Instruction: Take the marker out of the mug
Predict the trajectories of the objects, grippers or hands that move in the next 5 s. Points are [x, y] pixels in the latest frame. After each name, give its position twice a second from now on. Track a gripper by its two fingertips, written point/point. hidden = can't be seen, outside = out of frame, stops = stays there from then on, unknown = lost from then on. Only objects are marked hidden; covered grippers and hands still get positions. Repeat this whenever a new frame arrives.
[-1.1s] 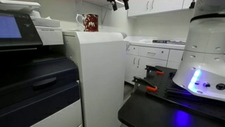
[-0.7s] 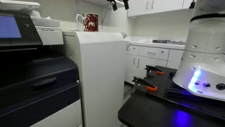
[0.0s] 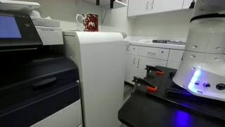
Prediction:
orange marker: hidden hidden hidden hidden hidden hidden [93, 5] [91, 12] [89, 19] [88, 24] [88, 27]
black robot gripper: [98, 5]/[111, 8] [89, 12]/[99, 13] [89, 16]/[92, 16] [87, 18]/[93, 18] [88, 19]/[91, 19] [89, 16]/[91, 16] outside outside [87, 20]/[89, 21] [86, 18]/[89, 19] [83, 14]/[90, 16]

